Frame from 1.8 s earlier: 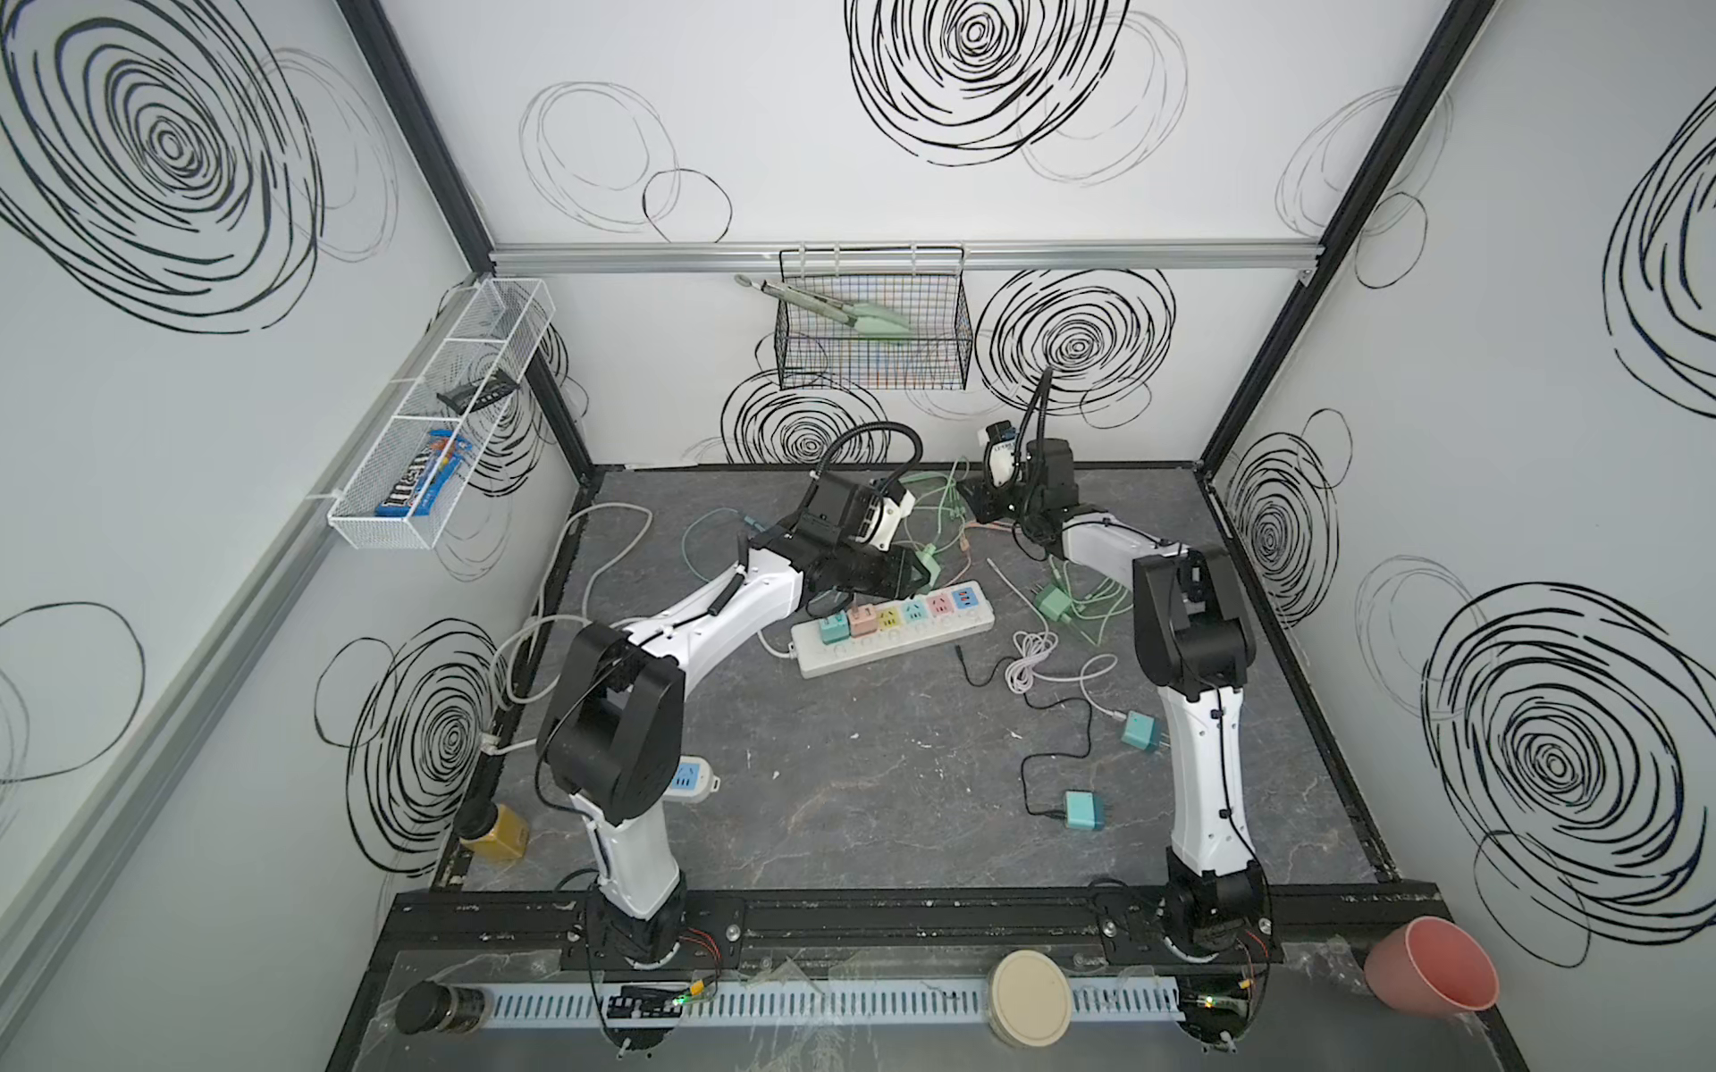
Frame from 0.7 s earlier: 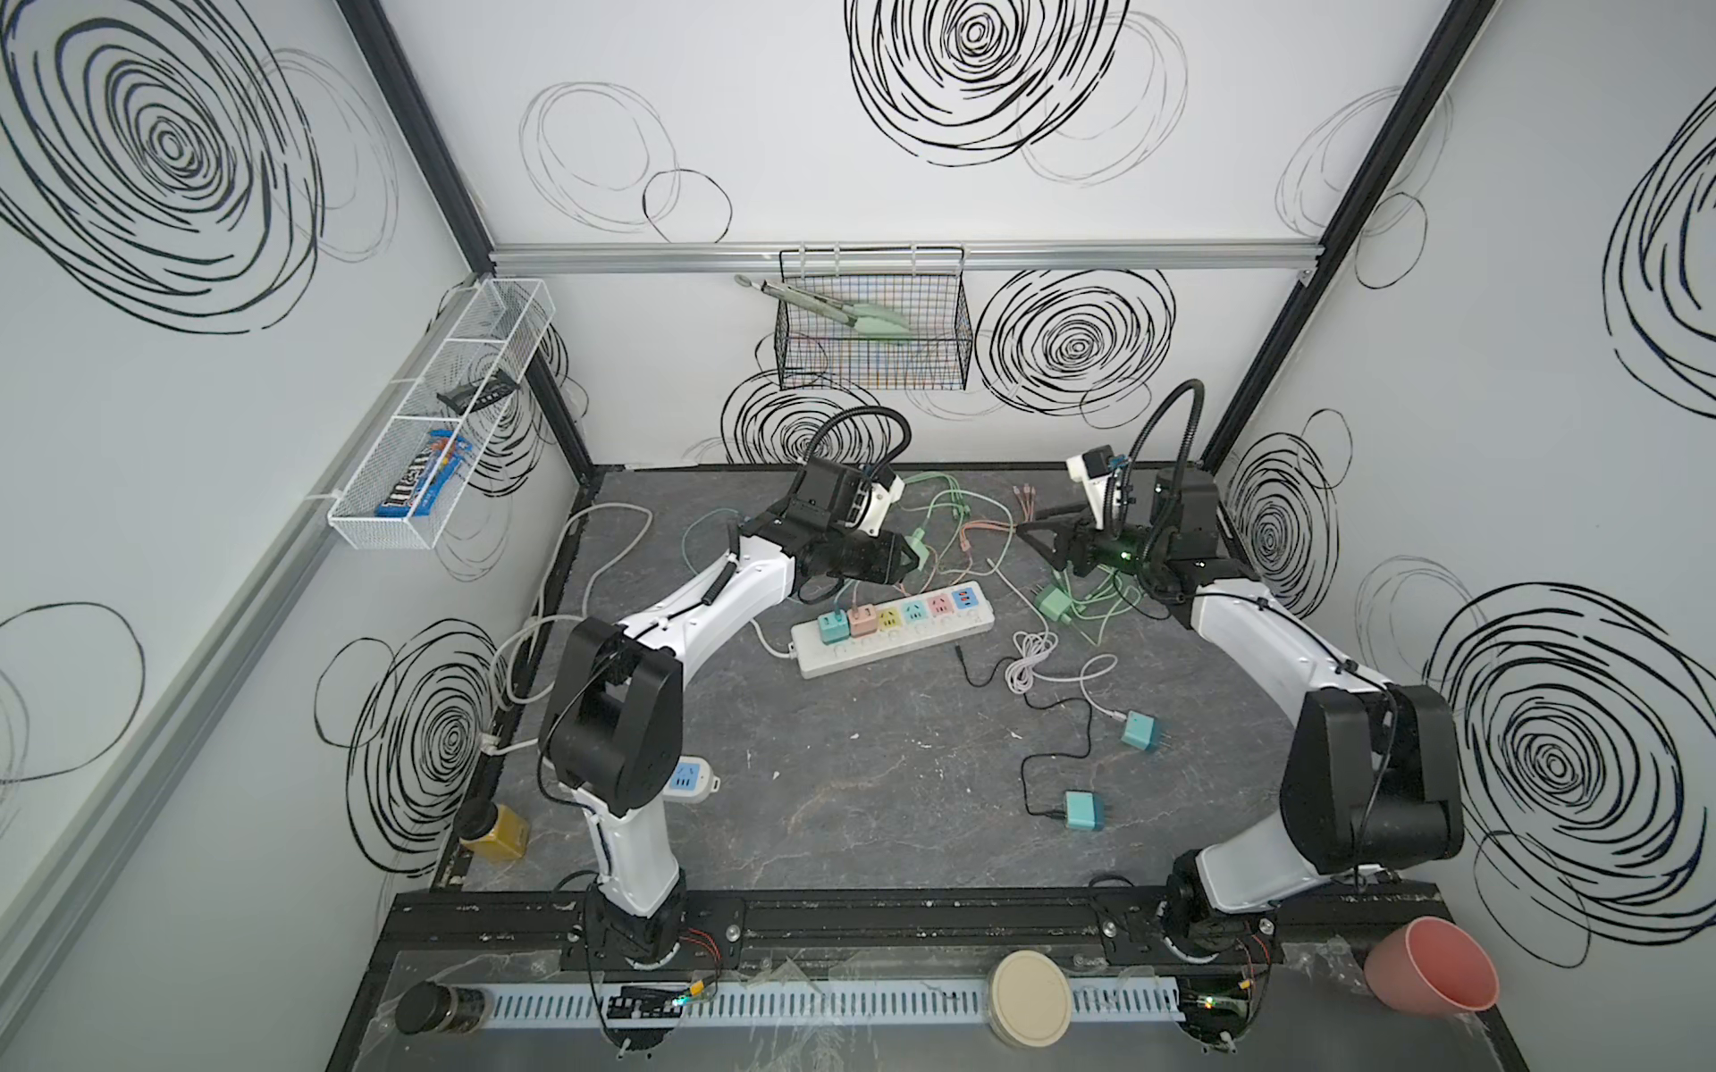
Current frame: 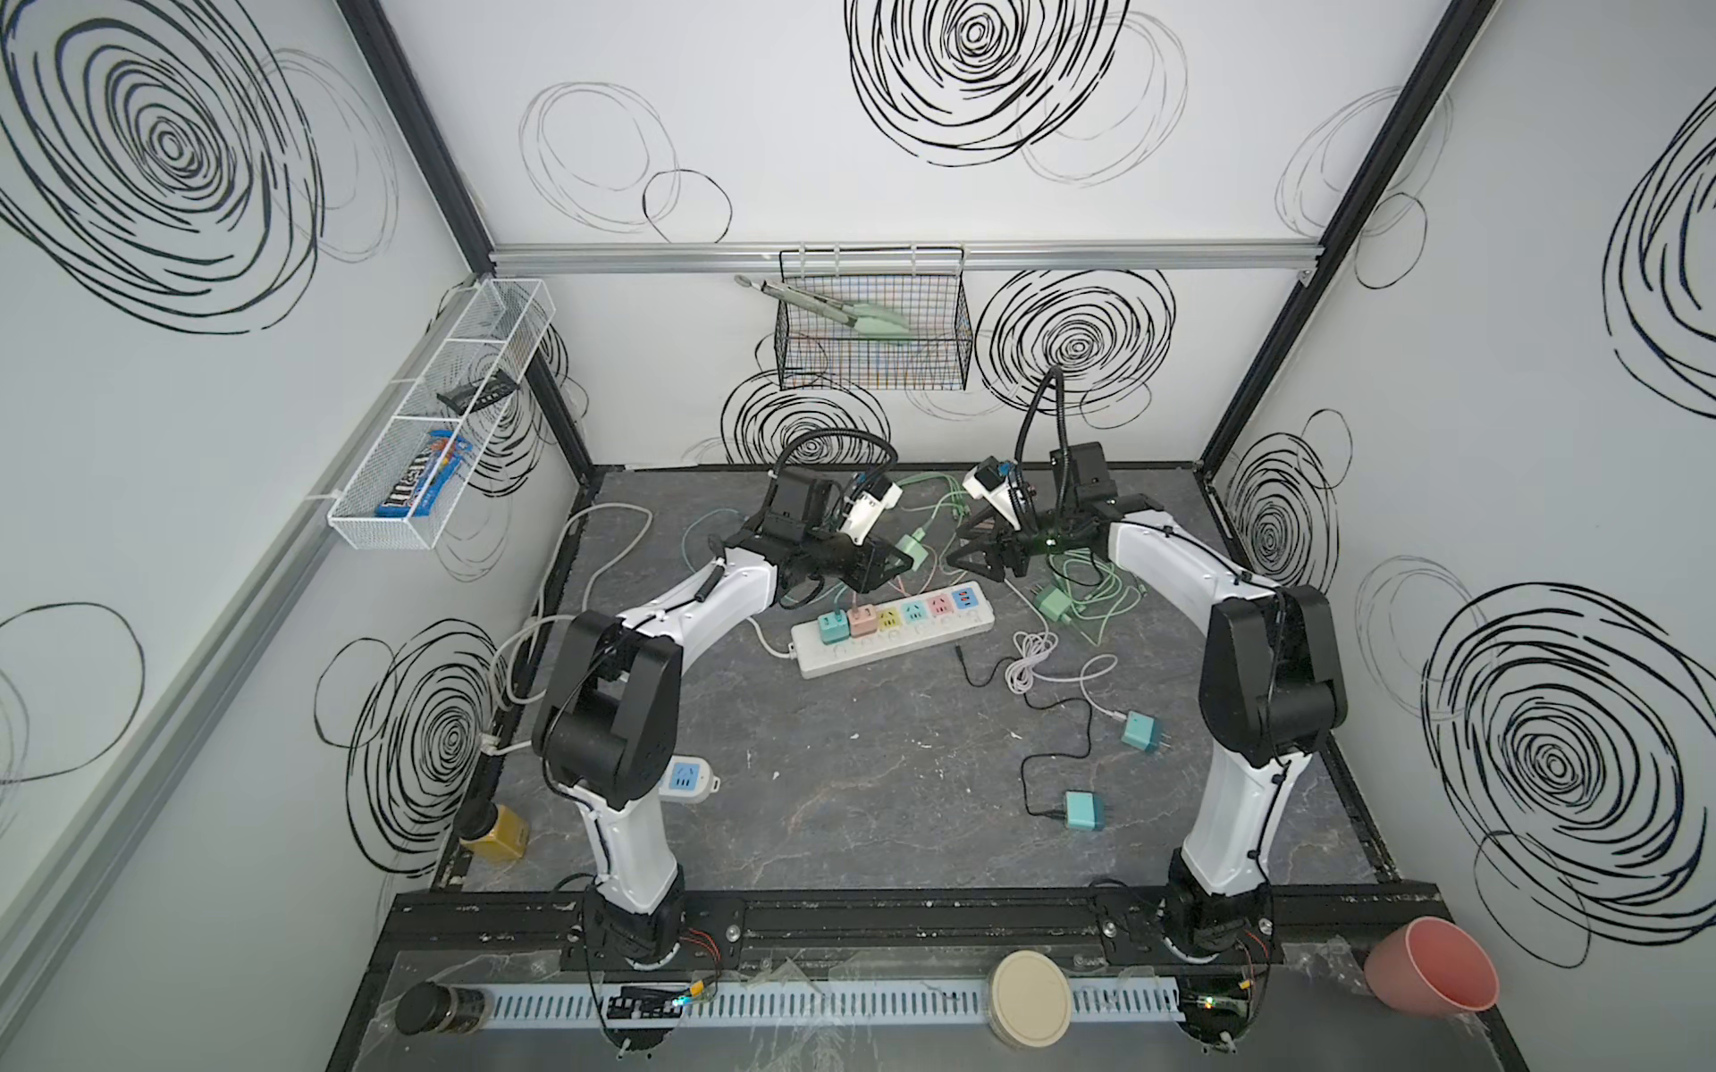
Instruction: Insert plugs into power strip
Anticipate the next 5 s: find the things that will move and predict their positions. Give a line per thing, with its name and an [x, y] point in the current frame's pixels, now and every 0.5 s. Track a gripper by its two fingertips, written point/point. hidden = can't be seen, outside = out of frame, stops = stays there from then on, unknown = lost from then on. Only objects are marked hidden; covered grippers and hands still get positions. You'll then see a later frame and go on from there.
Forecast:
green plug with cable: [912, 549] [912, 574] [927, 594] [916, 576] [917, 578] [917, 588] [898, 610] hidden hidden hidden hidden
left gripper: [901, 544]/[912, 563] [898, 574]/[909, 590] [916, 591]/[924, 607] [907, 576]/[915, 592] [906, 576]/[914, 592] [876, 588]/[856, 641] [819, 546]/[818, 603] [793, 575]/[801, 620] [781, 599]/[792, 639] stops
right gripper: [960, 533]/[947, 560] [944, 544]/[930, 571] [951, 555]/[943, 585] [933, 560]/[932, 589] [923, 567]/[923, 592] [920, 577]/[922, 599] [900, 599]/[906, 620] [893, 607]/[899, 630] stops

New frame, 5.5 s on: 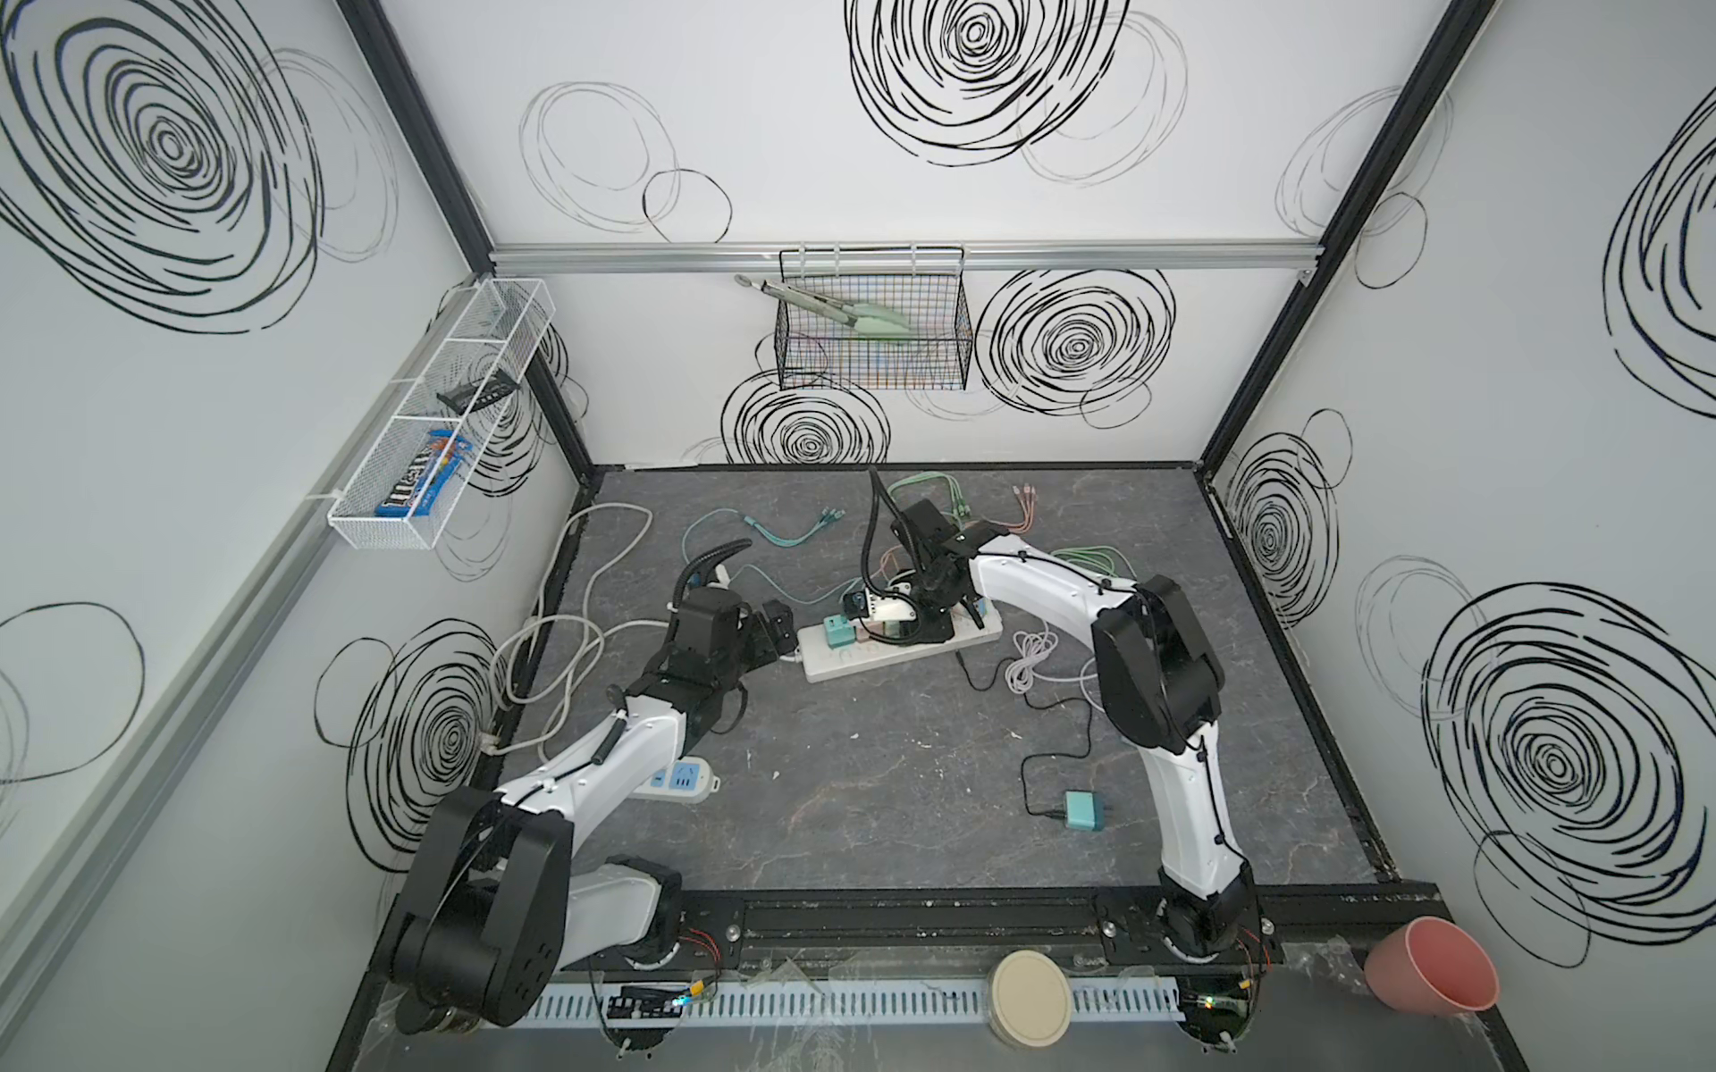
left gripper: [788, 606]/[799, 646] [788, 606]/[799, 646] [799, 611]/[807, 654] [805, 613]/[813, 656] [814, 617]/[820, 661] [834, 630]/[841, 678] [849, 646]/[856, 694] stops
right gripper: [896, 619]/[901, 643] [904, 630]/[909, 657] [917, 638]/[925, 662] [917, 647]/[925, 673] [923, 671]/[917, 701] [973, 612]/[984, 654] [982, 596]/[984, 630] [965, 619]/[949, 642] [961, 623]/[945, 645] [944, 546]/[931, 568] [896, 486]/[884, 508]

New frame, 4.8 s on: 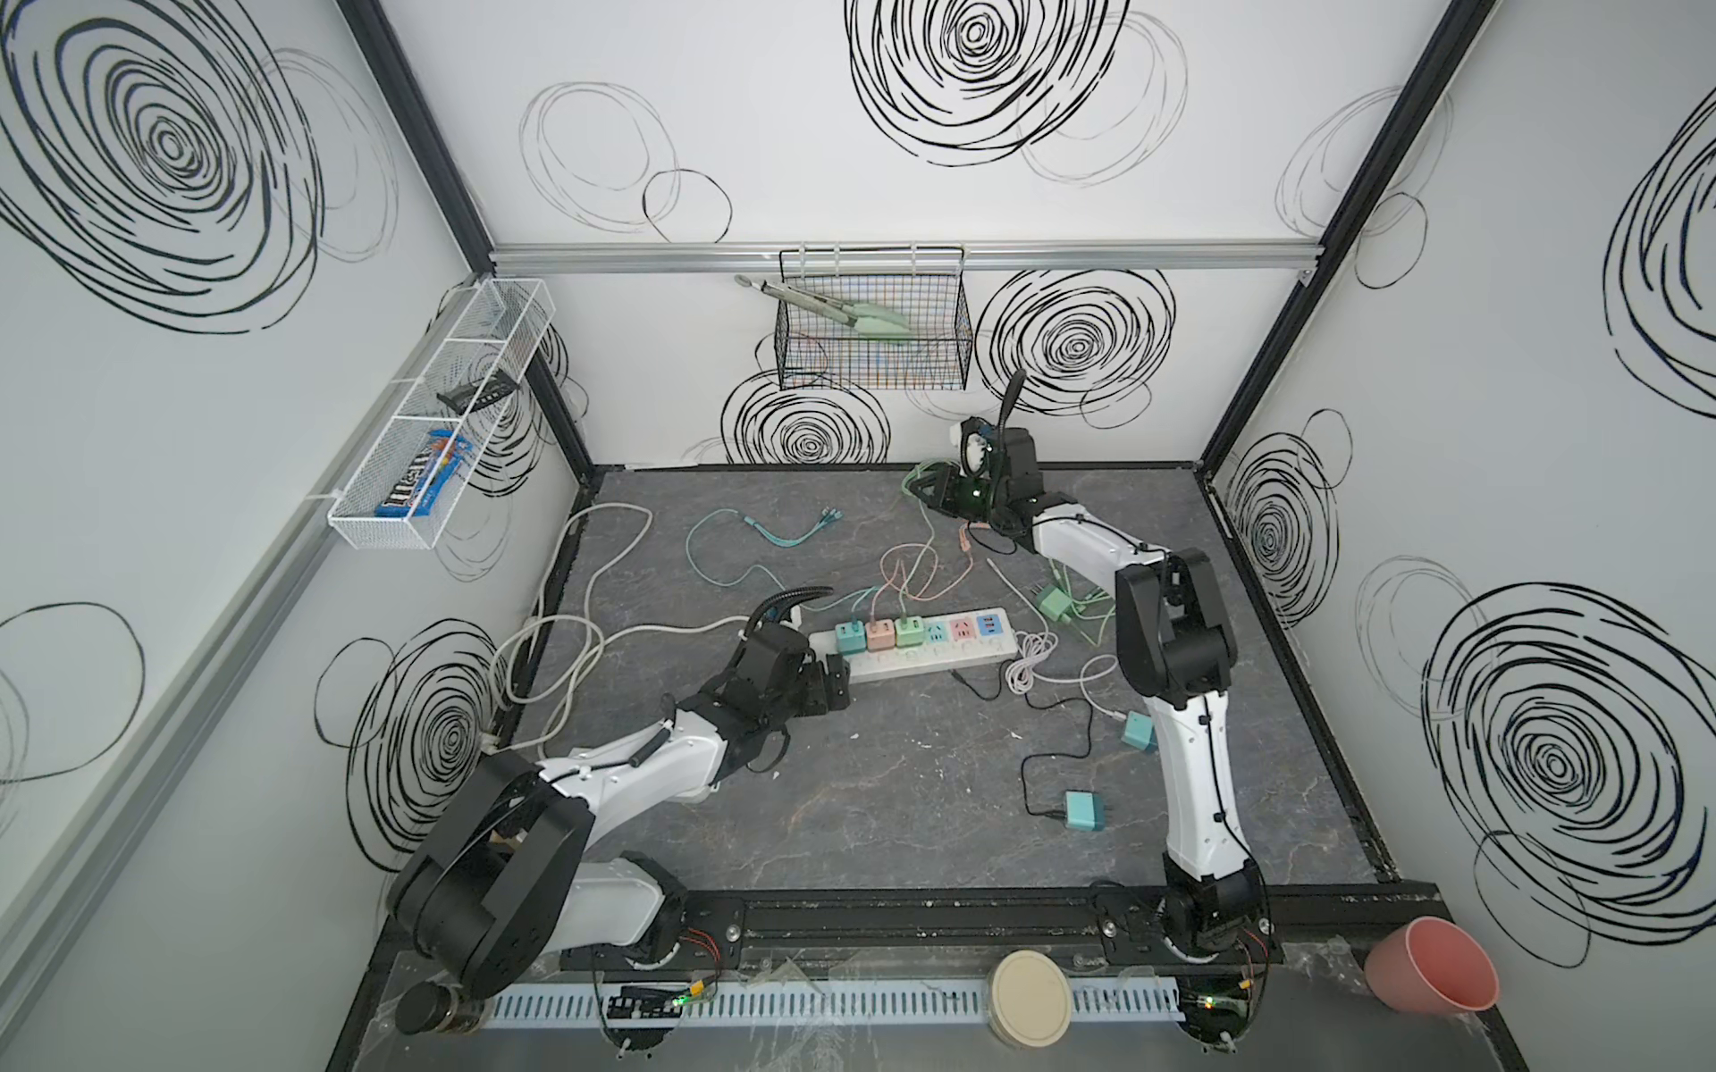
green plug with cable: [1056, 603] hidden [1056, 603] [1056, 603] [1056, 603] [1056, 608] [1056, 613] [1054, 610] [1054, 608] [1060, 600] [1018, 592]
left gripper: [845, 657]/[850, 705] [847, 659]/[850, 708] [847, 659]/[850, 708] [847, 662]/[850, 710] [850, 662]/[853, 710] [853, 660]/[856, 708] [856, 660]/[858, 708] [857, 661]/[860, 710] [858, 662]/[861, 710] [871, 646]/[870, 694] [918, 621]/[898, 666]
right gripper: [920, 469]/[909, 493] [861, 512]/[847, 531] [906, 501]/[893, 520] [955, 482]/[941, 501] [1037, 519]/[1027, 541] [1033, 550]/[1025, 576] [1030, 567]/[1029, 600] [1034, 578]/[1039, 612] [1035, 583]/[1045, 618] [1041, 581]/[1054, 611] [1010, 583]/[1019, 610]

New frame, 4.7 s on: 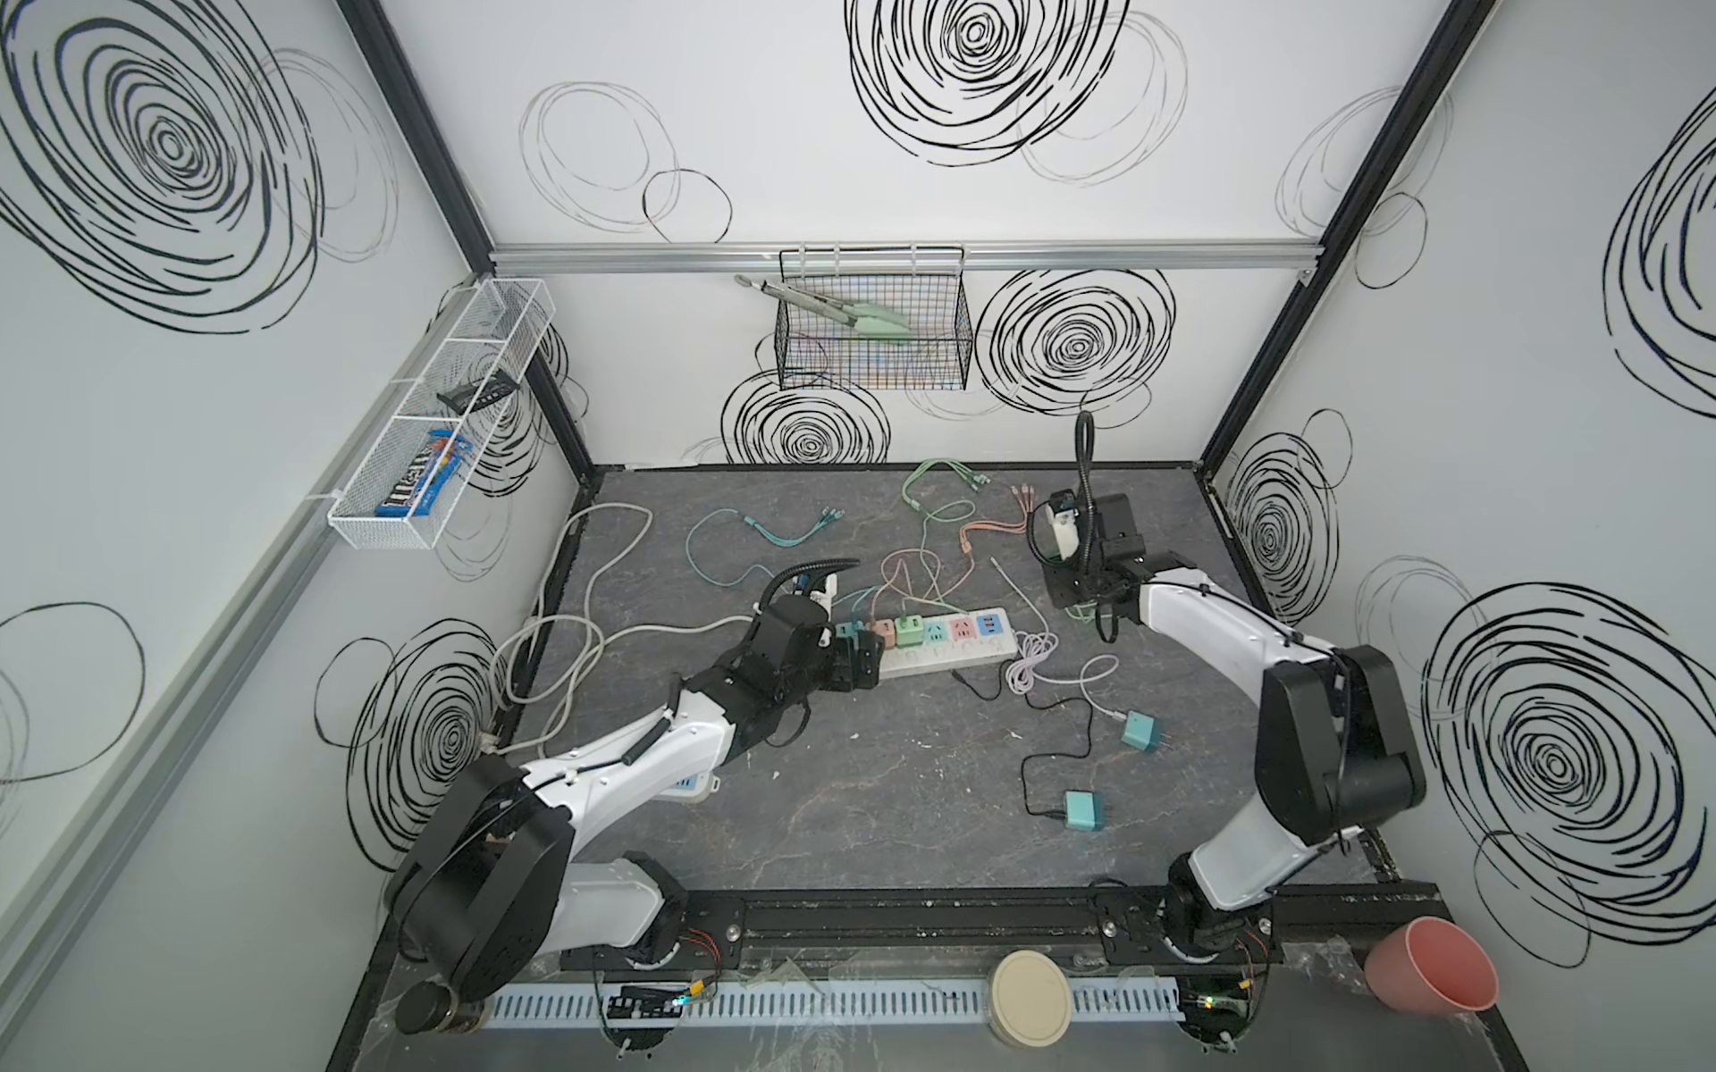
green plug with cable: [1064, 595] [986, 590] [955, 588] [935, 612] [929, 602] [920, 584] [928, 584] [928, 608] [949, 599] [934, 563] [916, 563]
left gripper: [879, 635]/[877, 683] [943, 612]/[912, 655] [955, 614]/[920, 651] [945, 604]/[929, 634] [936, 595]/[923, 614] [922, 582]/[912, 600] [928, 584]/[917, 603] [932, 609]/[917, 626] [955, 602]/[939, 621] [942, 565]/[929, 586] [925, 563]/[914, 582]
right gripper: [1046, 579]/[1059, 606] [987, 586]/[993, 613] [957, 584]/[960, 611] [941, 602]/[941, 630] [985, 584]/[969, 624] [1099, 555]/[1123, 595] [1032, 592]/[1062, 635] [1054, 534]/[1050, 561] [1052, 406]/[1066, 436] [1003, 383]/[1021, 415] [1026, 492]/[1040, 516]

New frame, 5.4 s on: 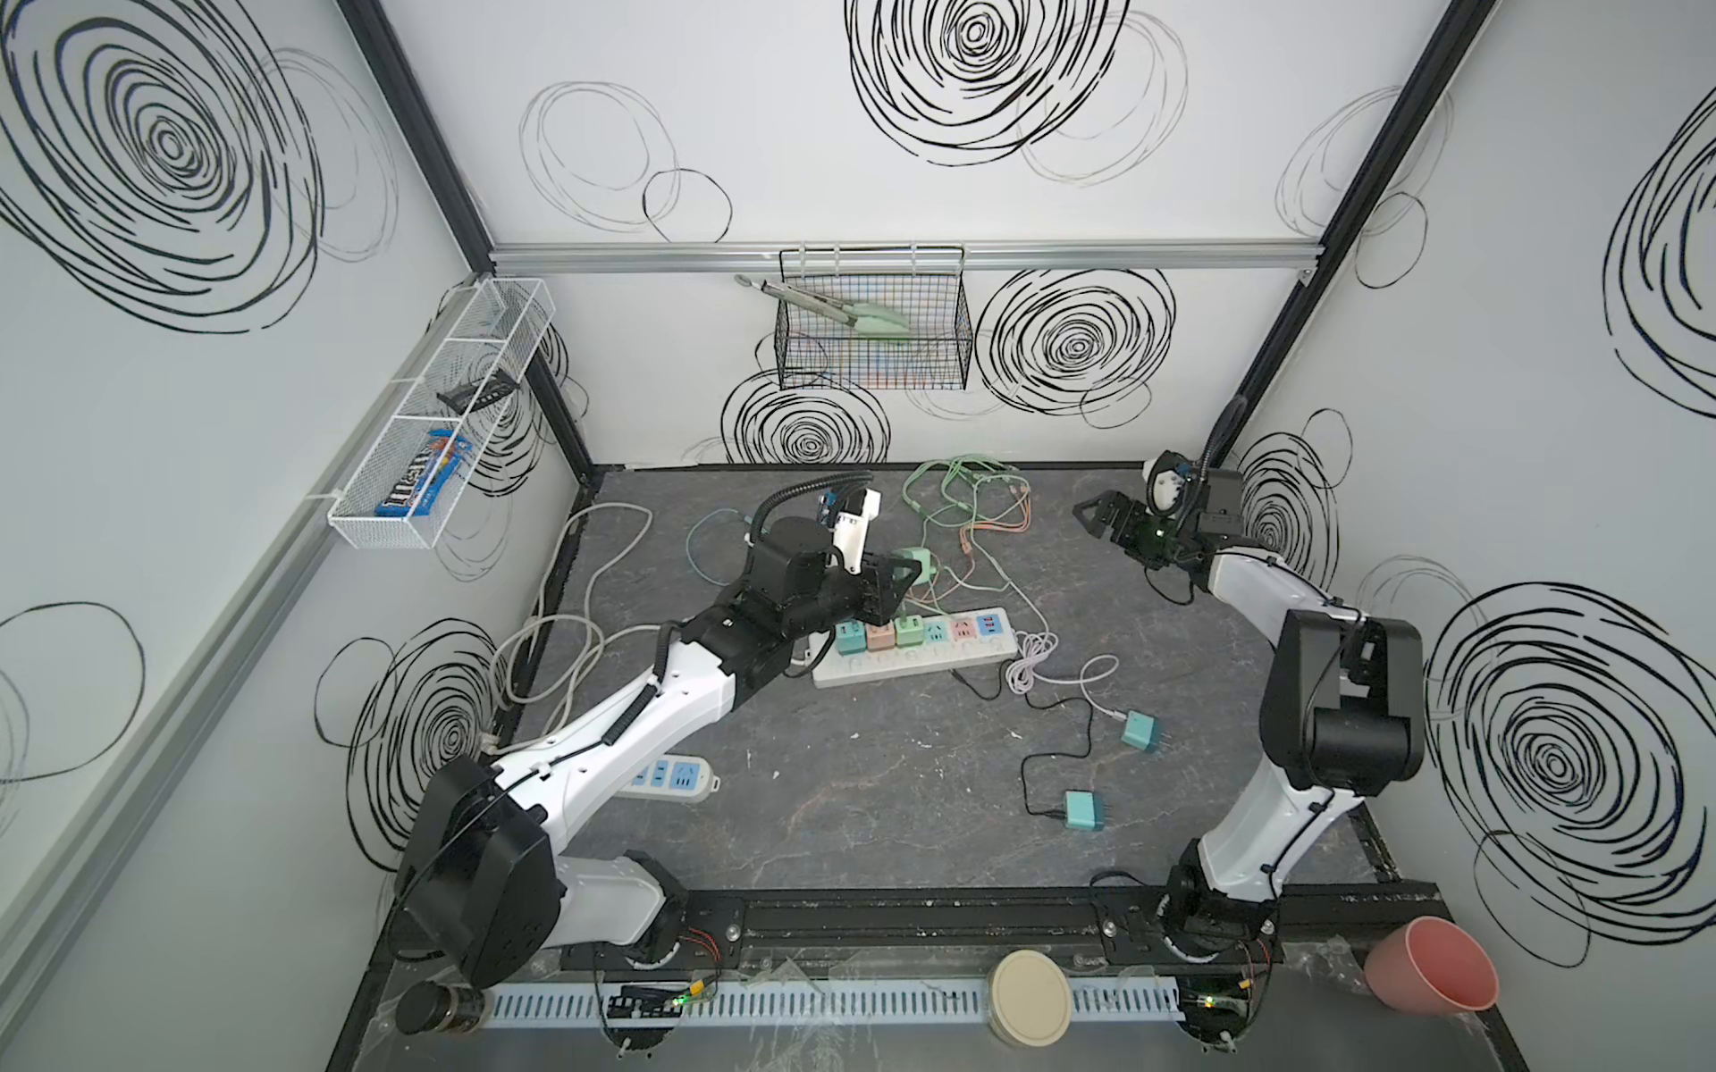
green plug with cable: [914, 565] [919, 568] [918, 562] [921, 569] [925, 577] [925, 579] [923, 599] [922, 642] [925, 643] [925, 630] [922, 619]
left gripper: [922, 563]/[912, 584] [925, 565]/[914, 584] [919, 559]/[908, 578] [921, 566]/[913, 585] [927, 575]/[914, 593] [928, 576]/[914, 595] [853, 554]/[837, 597] [812, 578]/[800, 626] [803, 584]/[792, 632] [802, 589]/[792, 636] [812, 606]/[807, 649]
right gripper: [1075, 507]/[1094, 533] [1046, 560]/[1081, 600] [991, 586]/[1026, 627] [957, 579]/[981, 613] [941, 578]/[952, 600] [936, 579]/[944, 598] [936, 594]/[935, 613] [927, 631]/[926, 655] [918, 633]/[923, 659] [919, 621]/[925, 645] [917, 608]/[922, 632]

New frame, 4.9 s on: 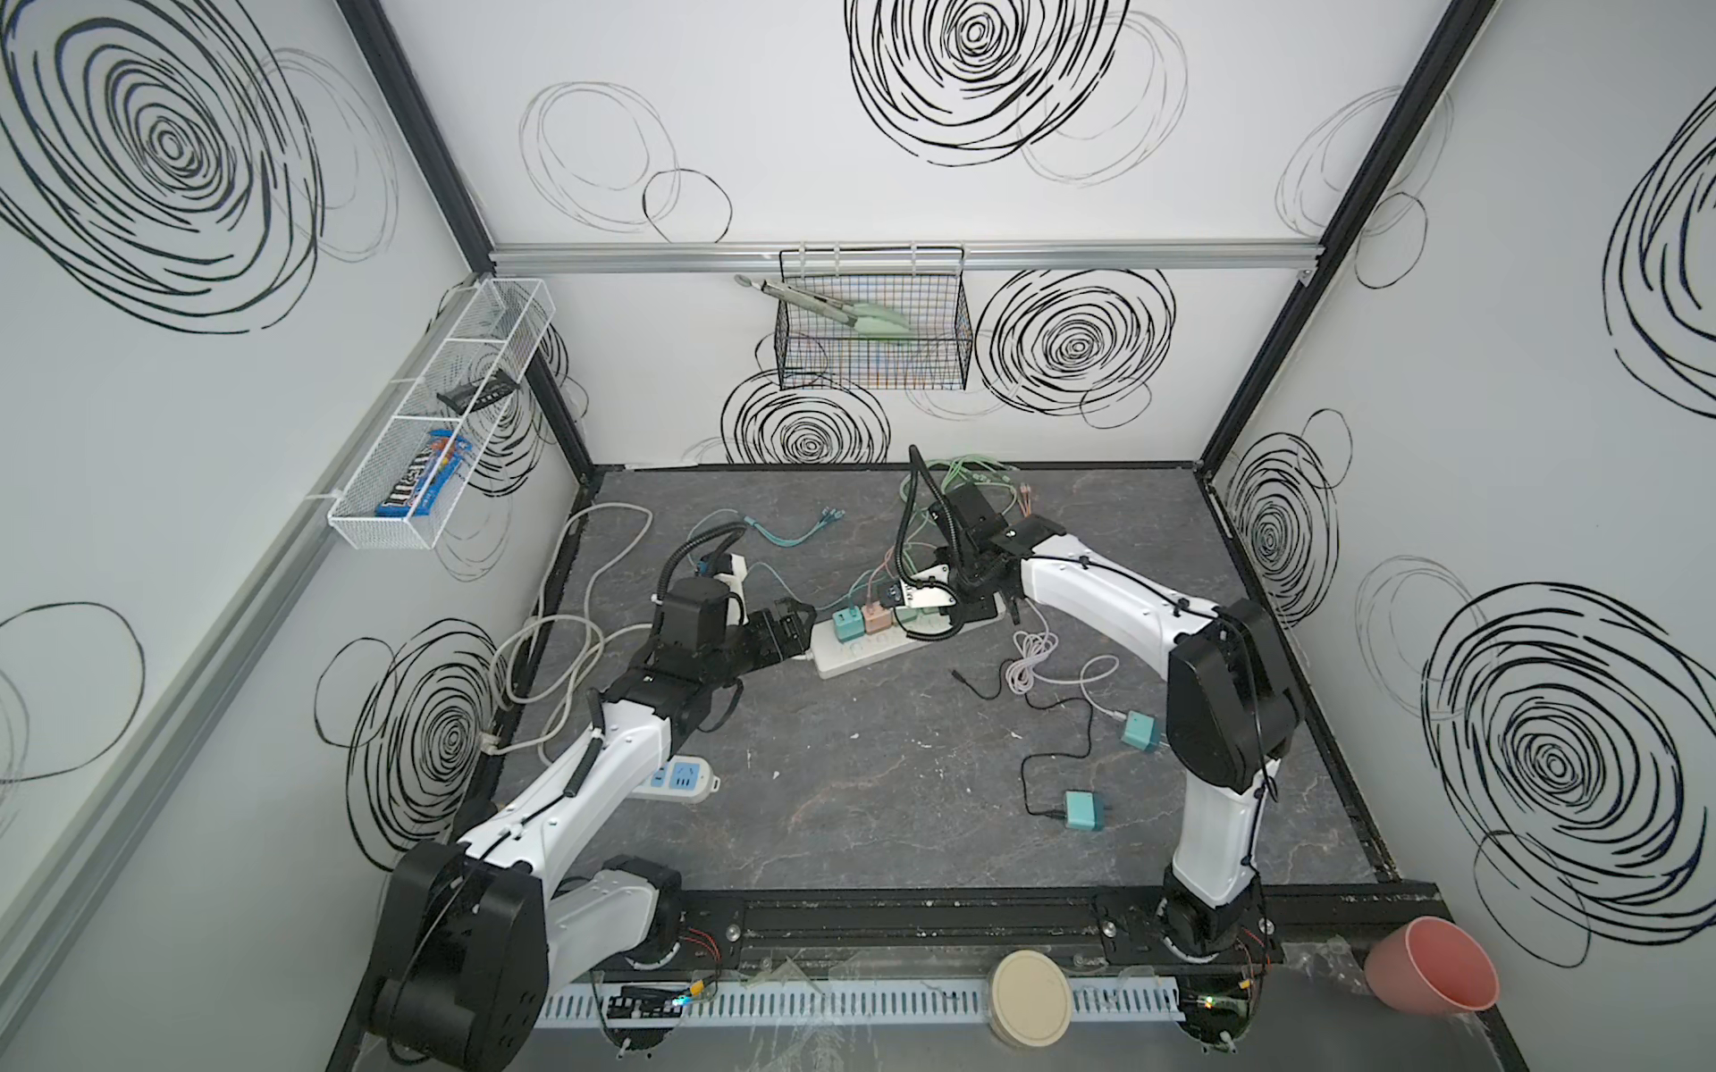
left gripper: [812, 606]/[807, 649] [812, 606]/[807, 649] [812, 606]/[807, 649] [812, 606]/[807, 649] [812, 607]/[807, 650] [812, 608]/[807, 651] [816, 612]/[811, 656] [822, 627]/[822, 669] [826, 652]/[833, 688] [827, 670]/[838, 699] [819, 654]/[821, 684]
right gripper: [917, 608]/[922, 632] [915, 608]/[920, 632] [914, 608]/[920, 632] [914, 613]/[924, 635] [920, 621]/[931, 647] [936, 641]/[946, 671] [961, 677]/[970, 706] [981, 694]/[989, 723] [993, 679]/[1007, 708] [999, 665]/[1019, 695] [980, 656]/[1006, 683]

